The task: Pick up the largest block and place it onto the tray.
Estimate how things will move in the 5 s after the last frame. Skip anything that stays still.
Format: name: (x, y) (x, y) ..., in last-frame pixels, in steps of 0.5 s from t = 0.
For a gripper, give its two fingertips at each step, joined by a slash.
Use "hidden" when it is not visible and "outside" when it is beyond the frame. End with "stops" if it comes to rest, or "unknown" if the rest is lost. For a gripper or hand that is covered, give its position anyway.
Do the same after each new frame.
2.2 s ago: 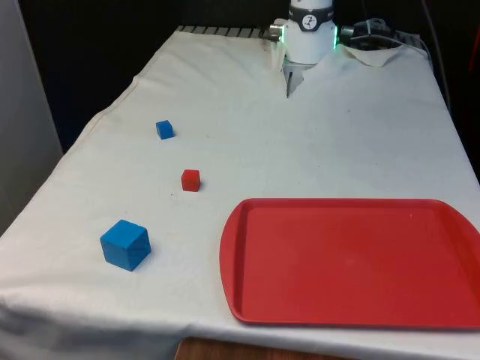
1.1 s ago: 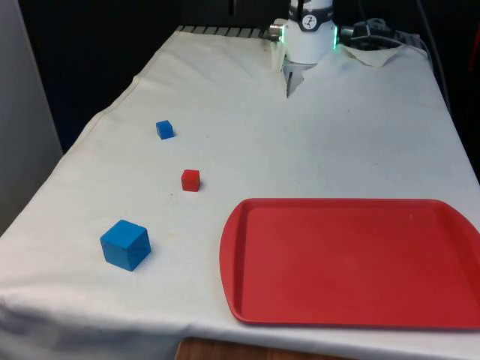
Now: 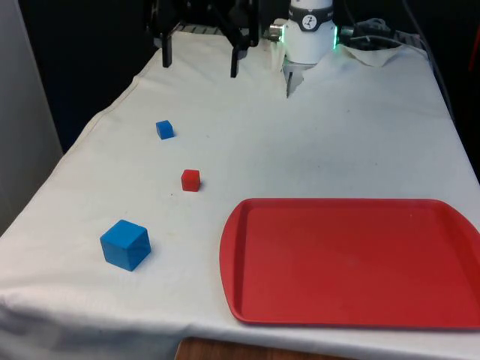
black two-finger gripper: (167, 66)/(233, 76) (146, 90)/(212, 102) (126, 113)/(190, 128) (108, 138)/(172, 154) (102, 167)/(163, 182) (98, 194)/(157, 208) (102, 210)/(159, 223) (101, 223)/(156, 236) (98, 233)/(154, 247) (98, 245)/(150, 258) (102, 253)/(139, 263)

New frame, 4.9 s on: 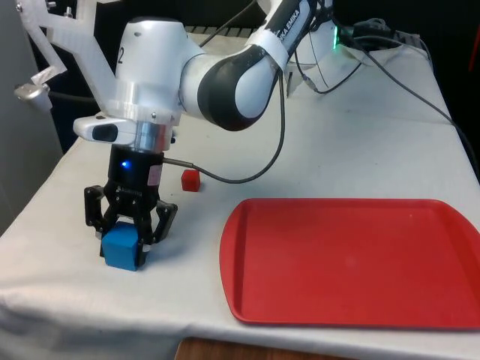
large blue cube: (123, 246) (117, 236) (120, 213) (152, 208) (186, 204) (227, 207) (267, 216) (296, 227) (308, 237) (315, 246) (317, 247)
black two-finger gripper: (103, 255)/(140, 265) (97, 246)/(134, 256) (99, 223)/(139, 233) (131, 219)/(172, 227) (165, 216)/(207, 224) (205, 220)/(247, 228) (246, 231)/(287, 237) (275, 241)/(316, 248) (287, 250)/(327, 257) (293, 256)/(336, 264) (289, 251)/(347, 261)

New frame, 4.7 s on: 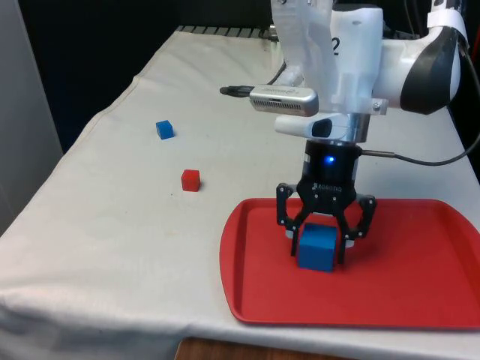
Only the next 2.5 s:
black two-finger gripper: (293, 255)/(341, 263) (287, 249)/(351, 259) (286, 220)/(354, 229) (286, 191)/(356, 199) (284, 163)/(356, 170) (283, 146)/(355, 153)

